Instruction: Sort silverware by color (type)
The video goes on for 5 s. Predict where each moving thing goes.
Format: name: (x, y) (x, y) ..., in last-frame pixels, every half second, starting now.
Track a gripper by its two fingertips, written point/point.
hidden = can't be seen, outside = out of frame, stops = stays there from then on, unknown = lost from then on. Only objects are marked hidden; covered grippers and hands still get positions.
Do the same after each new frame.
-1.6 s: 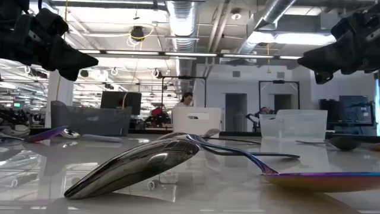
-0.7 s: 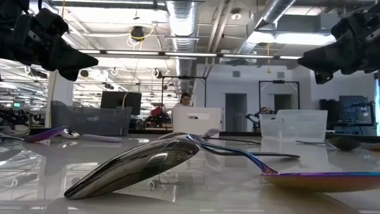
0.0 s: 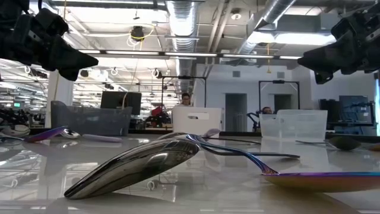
spoon with lavender handle: (90, 137) (90, 137) (90, 137) (90, 137) (90, 137) (90, 137) (90, 137) (92, 136) (110, 117) (114, 100) (95, 100)
robot's left gripper: (97, 62)/(97, 62) (97, 62)/(97, 62) (95, 62)/(95, 62) (102, 50)/(102, 50) (121, 61)/(121, 61) (106, 93)/(103, 93) (98, 127)/(87, 130) (85, 143)/(78, 144) (116, 116)/(115, 116) (118, 98)/(118, 98) (95, 100)/(96, 100)
robot's right gripper: (305, 59)/(299, 64) (305, 59)/(299, 64) (305, 59)/(299, 64) (305, 59)/(299, 64) (304, 41)/(298, 48) (303, 41)/(297, 48) (304, 54)/(298, 61) stops

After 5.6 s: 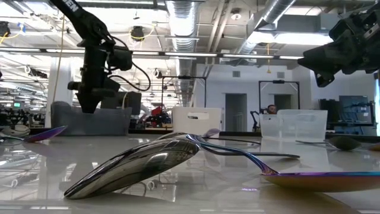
spoon with lavender handle: (89, 111) (93, 111) (99, 113) (99, 112) (102, 113) (105, 112) (112, 106) (115, 105) (114, 108) (112, 109) (108, 107)
robot's left gripper: (88, 117)/(88, 117) (89, 115)/(90, 115) (99, 116)/(100, 117) (96, 115)/(97, 115) (94, 115)/(95, 115) (104, 114)/(105, 115) (110, 108)/(110, 108) (115, 110)/(115, 110) (118, 111)/(118, 111) (108, 110)/(109, 111) (108, 105)/(109, 105)

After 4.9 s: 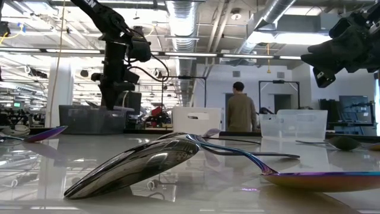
spoon with lavender handle: (110, 107) (101, 108) (100, 115) hidden hidden hidden hidden hidden hidden hidden hidden
dark silver spoon: (205, 139) (205, 139) (205, 139) (205, 139) (205, 139) (205, 139) (205, 139) (198, 130) (185, 115) (194, 55) (265, 81)
robot's left gripper: (109, 107)/(110, 108) (99, 108)/(100, 108) (98, 110)/(100, 112) (105, 96)/(109, 97) (147, 71)/(145, 67) (145, 74)/(142, 72) (143, 77)/(140, 75) (144, 76)/(140, 74) (144, 76)/(141, 74) stops
robot's right gripper: (309, 53)/(302, 61) (309, 53)/(302, 61) (309, 54)/(302, 61) (308, 54)/(301, 62) (281, 49)/(277, 57) (218, 84)/(216, 87) (191, 127)/(190, 126) (198, 140)/(197, 137) (181, 131)/(181, 131) (189, 54)/(190, 55) (259, 82)/(260, 82)

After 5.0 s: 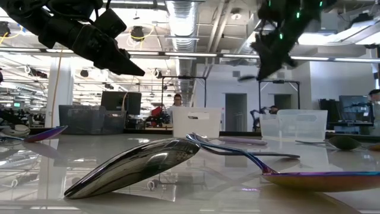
dark silver spoon: (265, 81) (285, 105) (287, 119) (288, 133) stops
iridescent spoon: (354, 144) (354, 144) (354, 144) (354, 144) (354, 144) (354, 144) (354, 144) (354, 144) (352, 142) (342, 129) (332, 116)
robot's left gripper: (144, 73)/(140, 71) (143, 74)/(140, 71) (144, 73)/(141, 70) (143, 73)/(140, 70) (143, 74)/(139, 72) (143, 74)/(139, 72) (144, 73)/(140, 70) (146, 70)/(144, 68) (148, 66)/(146, 63) (148, 67)/(146, 64) (147, 70)/(144, 68)
robot's right gripper: (259, 82)/(260, 82) (278, 105)/(278, 105) (278, 107)/(280, 107) (277, 106)/(281, 106) (263, 86)/(266, 90) (259, 100)/(260, 104) (230, 107)/(230, 109) (322, 117)/(323, 116) (335, 139)/(338, 135) (345, 150)/(347, 149) (314, 128)/(314, 128)

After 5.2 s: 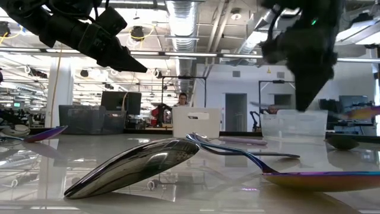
iridescent spoon: (328, 111) (303, 93) (276, 78) (245, 76) (241, 74) (235, 75) (217, 69) (202, 81) (199, 93) (198, 102) (197, 110)
robot's left gripper: (146, 70)/(144, 68) (142, 73)/(138, 69) (142, 73)/(138, 70) (141, 75)/(137, 71) (141, 76)/(137, 73) (142, 77)/(140, 74) (142, 78)/(140, 75) (142, 80)/(141, 77) stops
robot's right gripper: (302, 108)/(302, 108) (283, 70)/(283, 71) (257, 75)/(256, 75) (236, 74)/(235, 74) (234, 73)/(233, 72) (232, 78)/(231, 77) (209, 67)/(208, 66) (197, 81)/(197, 80) (191, 98)/(190, 98) (194, 101)/(193, 100) (194, 109)/(192, 107)

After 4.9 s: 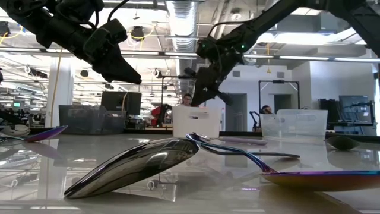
iridescent spoon: (197, 109) (196, 113) (195, 116) (194, 120) stops
robot's left gripper: (141, 81)/(140, 78) (141, 81)/(140, 78) (141, 81)/(140, 79) (132, 80)/(130, 74) (75, 85)/(71, 79) (32, 103)/(23, 96) (15, 128)/(3, 126) (11, 140)/outside (16, 137)/(2, 136) (1, 133)/outside outside
robot's right gripper: (193, 108)/(192, 107) (195, 109)/(190, 105) (211, 64)/(208, 63) (268, 41)/(264, 47) (303, 46)/(293, 53) (314, 46)/(302, 52) (311, 48)/(299, 53) stops

